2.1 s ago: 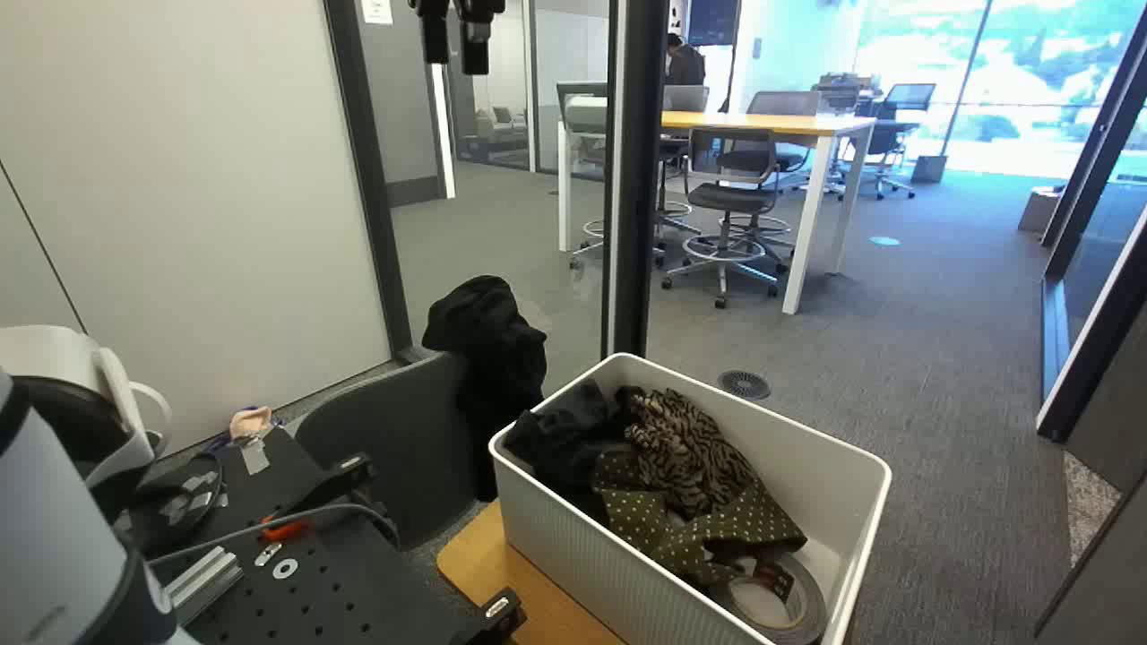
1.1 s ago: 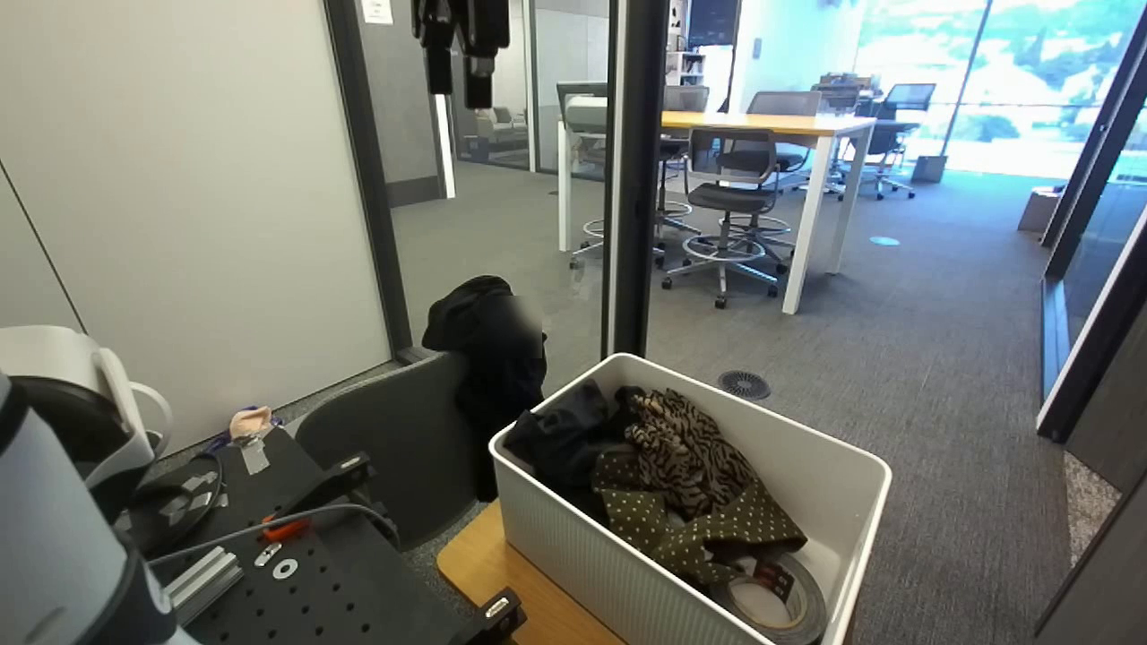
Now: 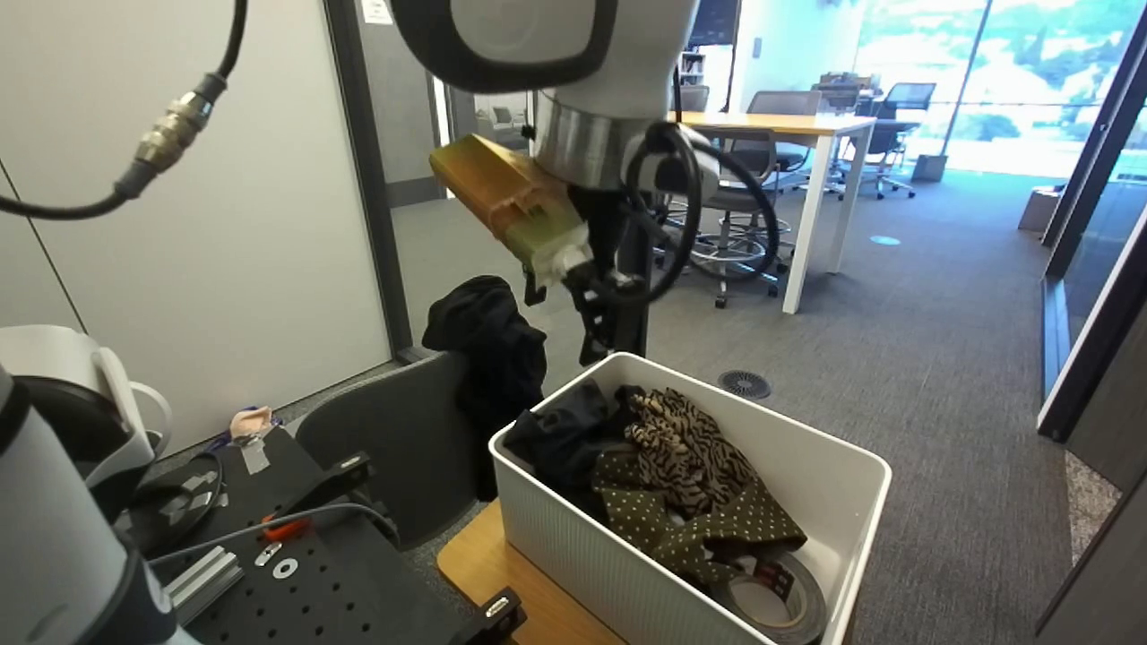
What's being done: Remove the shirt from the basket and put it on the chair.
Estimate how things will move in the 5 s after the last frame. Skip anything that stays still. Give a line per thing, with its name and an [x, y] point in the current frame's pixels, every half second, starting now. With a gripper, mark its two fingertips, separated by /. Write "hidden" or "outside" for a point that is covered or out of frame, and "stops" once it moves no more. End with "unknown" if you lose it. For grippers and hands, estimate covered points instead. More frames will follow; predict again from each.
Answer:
gripper: [586, 362]/[534, 309] [558, 428]/[513, 368] [576, 453]/[533, 396] [589, 465]/[548, 410] [595, 456]/[556, 405] [589, 450]/[552, 400] [591, 454]/[554, 402] [591, 463]/[554, 411] [590, 468]/[553, 416] [573, 458]/[553, 431] [563, 448]/[559, 443]

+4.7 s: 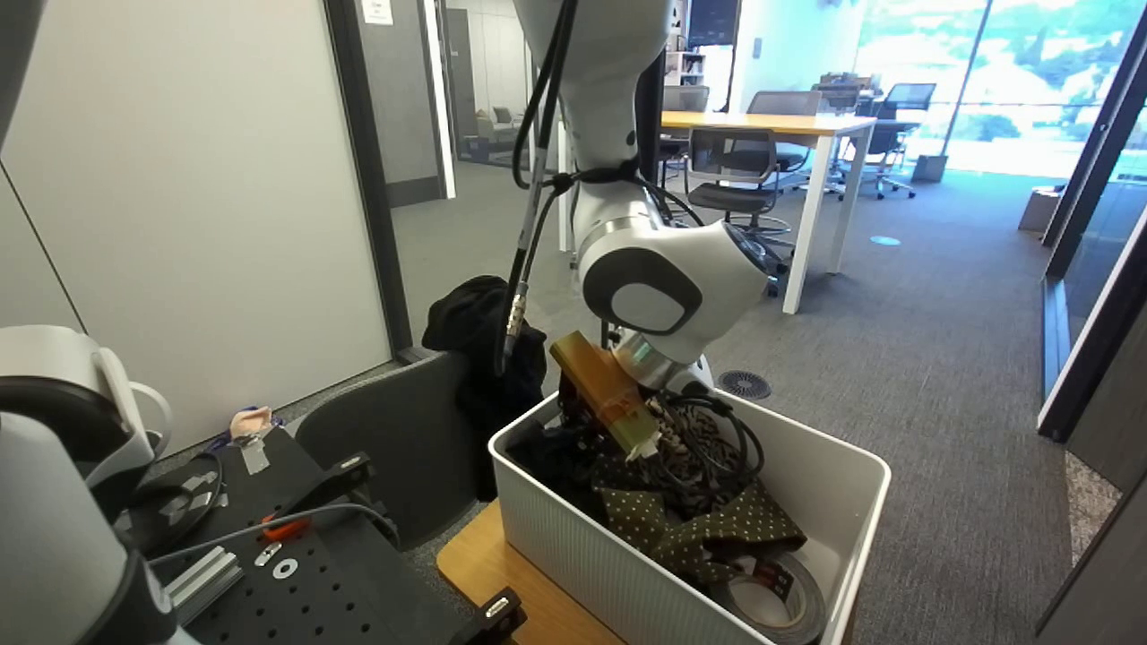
dark navy shirt: [566, 448] [568, 448] [546, 415] [523, 380] [448, 340] [376, 309] [341, 297] [354, 321] [364, 337] [369, 343] [369, 345]
brown animal-print cloth: [686, 453] [686, 453] [667, 453] [647, 453] [636, 459] stops
gripper: [566, 452]/[557, 439] [562, 447]/[556, 440] [545, 416]/[541, 411] [481, 330]/[477, 325] [401, 249]/[397, 244] [333, 201]/[327, 197] [307, 191]/[302, 187] [326, 223]/[321, 219] [343, 247]/[339, 243] [351, 257]/[347, 253] [354, 258]/[351, 254]

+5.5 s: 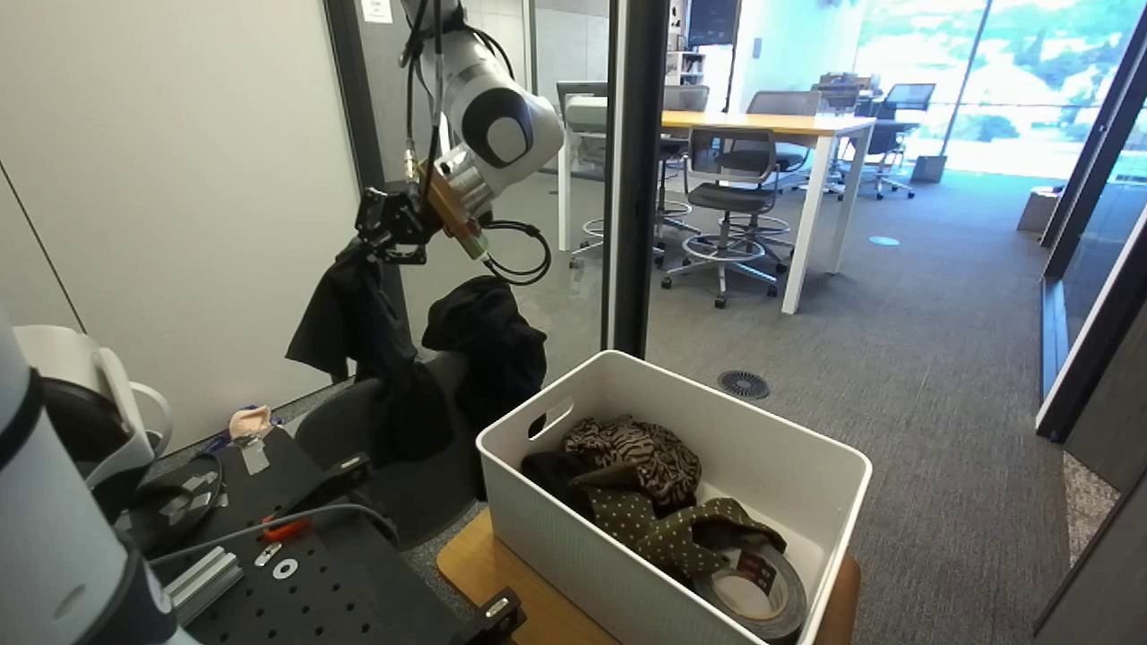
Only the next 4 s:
dark navy shirt: [369, 348] [368, 351] [370, 353] [377, 362] [392, 393] [394, 407] stops
gripper: [348, 265]/[345, 261] [347, 273]/[344, 269] [350, 274]/[346, 270] [367, 283]/[353, 269] [397, 295]/[358, 259] [405, 297]/[361, 257] [442, 318]/[387, 282] [438, 307]/[375, 275] [423, 264]/[364, 235]

